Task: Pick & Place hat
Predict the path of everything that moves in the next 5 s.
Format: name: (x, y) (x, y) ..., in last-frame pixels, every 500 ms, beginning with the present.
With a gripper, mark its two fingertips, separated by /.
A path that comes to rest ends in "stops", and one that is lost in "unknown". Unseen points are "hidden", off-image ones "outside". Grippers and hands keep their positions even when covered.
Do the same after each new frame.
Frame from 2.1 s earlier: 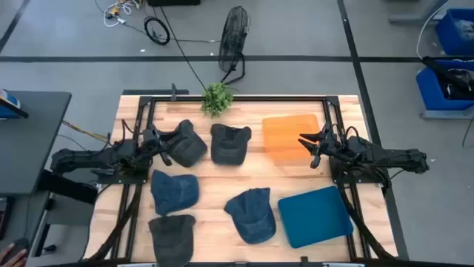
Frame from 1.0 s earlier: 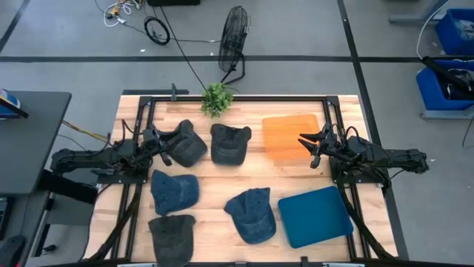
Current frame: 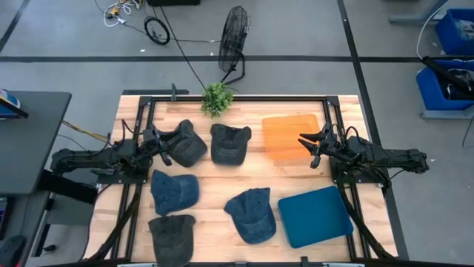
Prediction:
robot's left gripper: (180, 132)/(182, 137) (180, 132)/(182, 137) (180, 132)/(182, 137) (179, 132)/(182, 137) (180, 132)/(182, 137) (180, 133)/(182, 138) (171, 124)/(173, 130) stops
robot's right gripper: (298, 139)/(299, 135) (298, 139)/(299, 135) (298, 139)/(299, 135) (298, 139)/(299, 135) (299, 137)/(300, 133) (298, 138)/(300, 134) (294, 148)/(294, 142) (268, 180)/(265, 172) (262, 212)/(257, 203) (257, 220)/(253, 212) (253, 218)/(253, 217)

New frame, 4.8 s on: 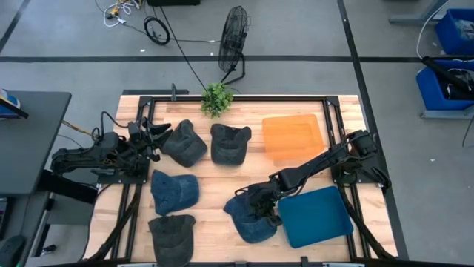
blue denim cap: (251, 215) (252, 207) (280, 151) (286, 134) (287, 128) (287, 130) (289, 133) stops
robot's left gripper: (171, 125)/(173, 130) (172, 125)/(173, 131) (172, 125)/(173, 130) (172, 125)/(173, 130) (172, 125)/(173, 130) (172, 125)/(173, 130) (172, 125)/(173, 130) (174, 129)/(174, 134) (182, 137)/(183, 142) (164, 165)/(167, 167) (163, 181)/(167, 183)
robot's right gripper: (256, 217)/(255, 216) (253, 209)/(253, 209) (276, 153)/(276, 153) (296, 125)/(296, 125) (288, 128)/(288, 128) (288, 132)/(289, 132) (285, 132)/(289, 130) (246, 143)/(248, 138) (236, 156)/(239, 147) stops

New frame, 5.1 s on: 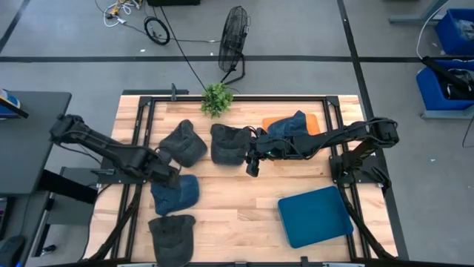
blue denim cap: (173, 192) (173, 192) (175, 190) (178, 186) (199, 178) (215, 171) (222, 172) (227, 173) (229, 174) (226, 174) (233, 164)
robot's left gripper: (163, 181)/(168, 182) (167, 180)/(173, 180) (169, 182)/(174, 182) (178, 177)/(178, 177) (202, 170)/(202, 170) (213, 172)/(213, 172) (219, 167)/(219, 167) (221, 170)/(221, 170) (226, 170)/(226, 170) (226, 169)/(226, 169) (226, 162)/(226, 169)
robot's right gripper: (238, 156)/(240, 148) (240, 157)/(242, 149) (242, 158)/(244, 150) (242, 158)/(244, 150) (242, 160)/(244, 151) (233, 167)/(233, 157) (231, 171)/(230, 158) (232, 175)/(228, 163) (236, 174)/(233, 163) (235, 169)/(235, 169) (240, 158)/(240, 158)

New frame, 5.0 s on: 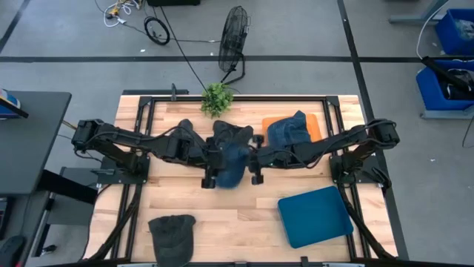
blue denim cap: (233, 164) (268, 120) (286, 132) (290, 134) stops
dark grey cap: (232, 141) (238, 134) (238, 134) (238, 134) (238, 134) (238, 134) (238, 134) (238, 134) (235, 131) (235, 135) (275, 174)
robot's left gripper: (226, 162)/(226, 169) (220, 161)/(220, 167) (221, 161)/(220, 167) (221, 161)/(220, 167) (215, 158)/(216, 165) (188, 137)/(190, 143) (182, 133)/(185, 139) stops
robot's right gripper: (240, 158)/(240, 158) (276, 126)/(276, 125) (295, 142)/(295, 142) (297, 143)/(298, 142) (292, 150)/(298, 143) (264, 148)/(268, 139) (237, 142)/(239, 132) (241, 138)/(244, 130) (240, 136)/(240, 135) (240, 132)/(240, 131) (279, 179)/(279, 179)

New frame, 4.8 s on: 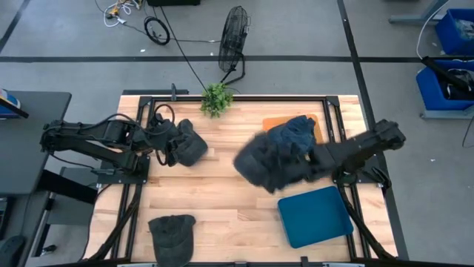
dark grey cap: (258, 160) (300, 196) (315, 206) (321, 207) (320, 226) (322, 222) (322, 216) (321, 212) stops
teal plastic container: (315, 217) (315, 217) (316, 220) (317, 226) (318, 227) (317, 223) (316, 218) (316, 212) stops
robot's left gripper: (182, 134)/(185, 139) (182, 134)/(185, 139) (182, 127)/(186, 133) (182, 127)/(186, 133) (182, 127)/(186, 133) (182, 127)/(186, 133) (182, 127)/(186, 133) (183, 128)/(186, 134) (182, 133)/(185, 139) (174, 131)/(177, 136) (175, 143)/(179, 147)
robot's right gripper: (264, 163)/(264, 163) (303, 197)/(303, 197) (318, 211)/(318, 211) (325, 208)/(326, 208) (323, 231)/(323, 231) (326, 223)/(326, 223) (320, 213)/(321, 213) (319, 219)/(325, 214) (282, 197)/(286, 189) (256, 169)/(261, 160) (254, 159)/(258, 151)

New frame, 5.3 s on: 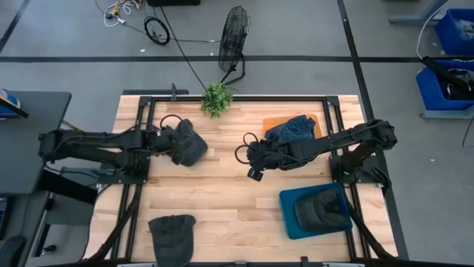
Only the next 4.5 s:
dark grey cap: (184, 144) (186, 144) (195, 149) (211, 167) (218, 173) (218, 173) (218, 171) (224, 169) (252, 160) (285, 186)
robot's left gripper: (174, 143)/(178, 146) (175, 147)/(179, 149) (194, 150)/(194, 150) (205, 163)/(205, 163) (209, 169)/(209, 169) (210, 167)/(210, 167) (211, 165)/(211, 165) (211, 161)/(210, 165) (209, 157)/(209, 163) (209, 153)/(209, 159)
robot's right gripper: (248, 157)/(252, 148) (248, 155)/(251, 146) (245, 155)/(247, 146) (225, 171)/(223, 160) (225, 172)/(223, 161) (226, 175)/(223, 165) (228, 172)/(227, 167) (230, 169)/(230, 169) (250, 161)/(250, 161) (290, 188)/(290, 188)

